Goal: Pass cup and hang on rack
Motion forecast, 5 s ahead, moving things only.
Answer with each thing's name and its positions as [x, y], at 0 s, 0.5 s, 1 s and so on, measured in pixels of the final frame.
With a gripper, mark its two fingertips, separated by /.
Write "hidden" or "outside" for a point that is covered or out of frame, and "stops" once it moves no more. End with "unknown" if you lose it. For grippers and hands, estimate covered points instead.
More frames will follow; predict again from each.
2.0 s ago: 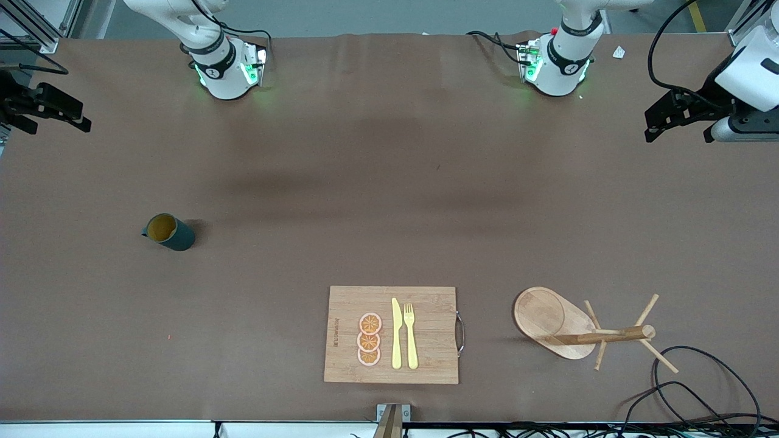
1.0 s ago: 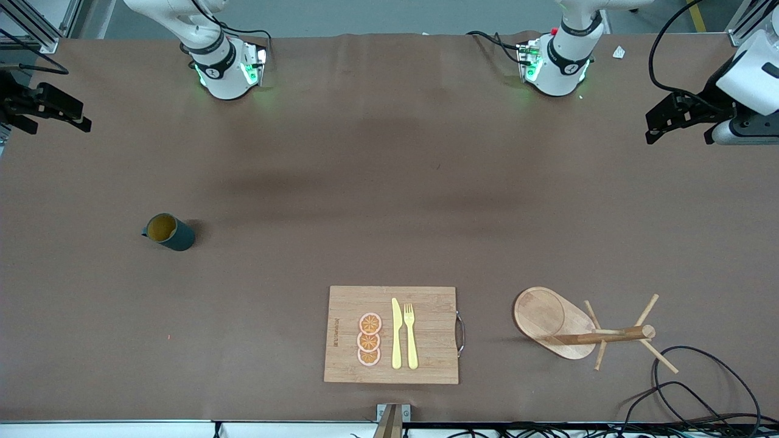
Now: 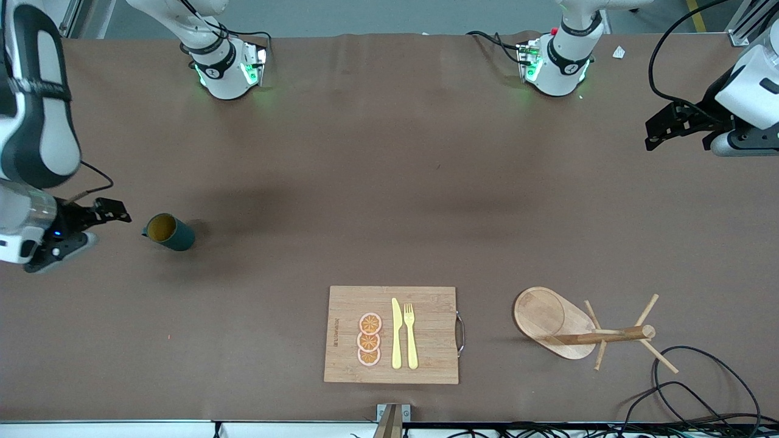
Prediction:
dark teal mug: [169, 232] [169, 232] [171, 233] [173, 233] [221, 222] [310, 208] [376, 199] [399, 198] stops
robot's left gripper: [649, 146]/[702, 146] [649, 149]/[702, 148] [649, 149]/[702, 149] [649, 152]/[702, 152] [647, 159]/[700, 158] [649, 159]/[702, 158] [656, 160]/[709, 159] [656, 160]/[709, 159] [652, 163]/[705, 161] [620, 161]/[671, 159] [555, 157]/[603, 151]
robot's right gripper: [91, 237]/[125, 218] [127, 253]/[154, 232] [146, 247]/[159, 237] [155, 241]/[156, 240] [199, 231]/[200, 230] [298, 208]/[300, 207] [361, 199]/[363, 198] [384, 200]/[386, 199] [382, 202]/[395, 200] [372, 201]/[405, 194] [321, 209]/[357, 201]

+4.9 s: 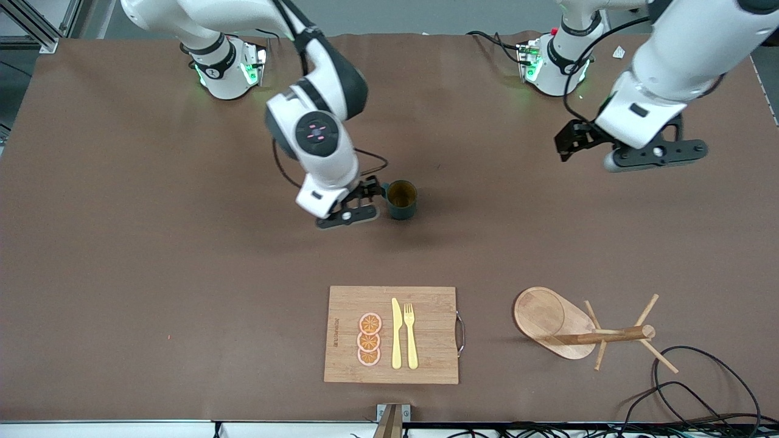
dark teal mug: [400, 200] [400, 200] [400, 200] [400, 200] [400, 200] [400, 200] [400, 200] [400, 200] [401, 203] [405, 212] [424, 225]
robot's left gripper: [564, 157]/[612, 152] [483, 157]/[527, 146] [406, 159]/[442, 144] [373, 174]/[401, 155] [365, 186]/[390, 168] [372, 198]/[395, 180] [383, 201]/[401, 184] [384, 197]/[399, 183] [389, 195]/[394, 190] [391, 203]/[396, 198] [403, 211]/[409, 205]
robot's right gripper: [333, 207]/[369, 199] [226, 222]/[265, 215] [126, 220]/[168, 216] [79, 197]/[125, 195] [62, 197]/[109, 195] [46, 198]/[95, 197] [41, 190]/[91, 189] [37, 174]/[86, 174] [26, 152]/[75, 151] [27, 140]/[77, 139] [29, 132]/[78, 131]

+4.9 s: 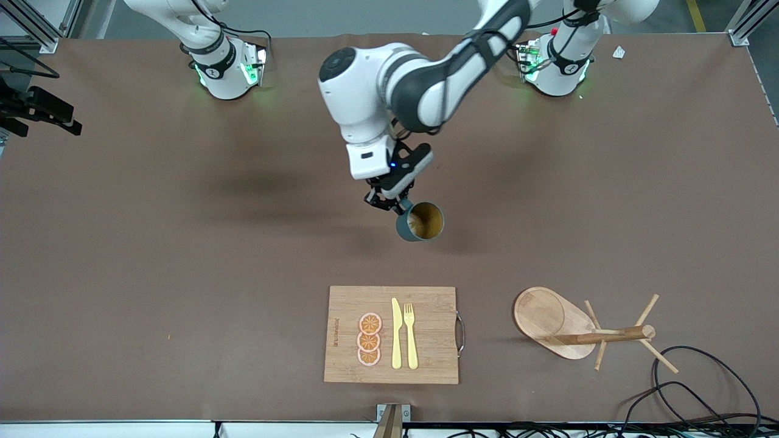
dark teal mug: [419, 221] [455, 245] [486, 275] [520, 301] [548, 318] [562, 324] [573, 328] [577, 326] [585, 324] [593, 322] [598, 323]
robot's left gripper: [400, 211]/[406, 205] [436, 229]/[441, 222] [470, 262]/[474, 254] [527, 296]/[527, 286] [555, 313]/[553, 303] [577, 321]/[574, 311] [576, 323]/[573, 313] [583, 320]/[580, 310] [592, 317]/[590, 308] [604, 315]/[601, 306] [609, 315]/[606, 307]
robot's right gripper: [28, 132]/[78, 131] [29, 133]/[79, 131] [29, 134]/[79, 131] [25, 134]/[76, 132] [25, 134]/[76, 132] [25, 135]/[76, 132] [24, 135]/[76, 132] [18, 133]/[70, 131] [14, 133]/[67, 130] stops

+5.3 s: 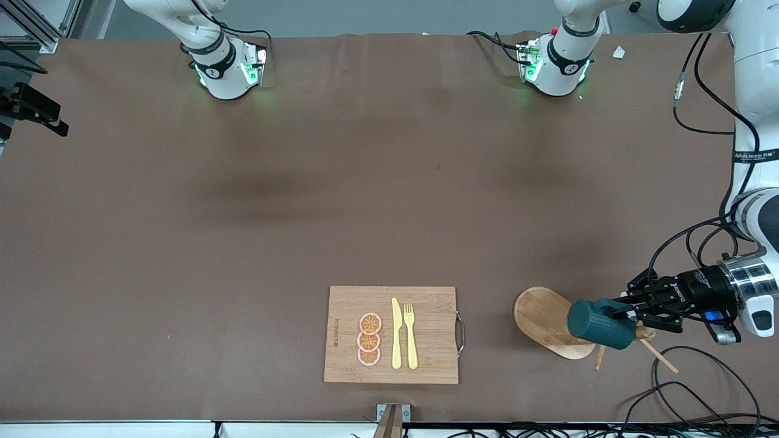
robot's left gripper: [613, 315]/[610, 306] [610, 315]/[606, 305] [624, 328]/[610, 293] [608, 300]/[613, 272] [590, 251]/[623, 236] [625, 218]/[677, 215] [634, 168]/[689, 167] [645, 144]/[698, 142] [642, 144]/[696, 142] [638, 145]/[691, 143] [635, 144]/[688, 144]

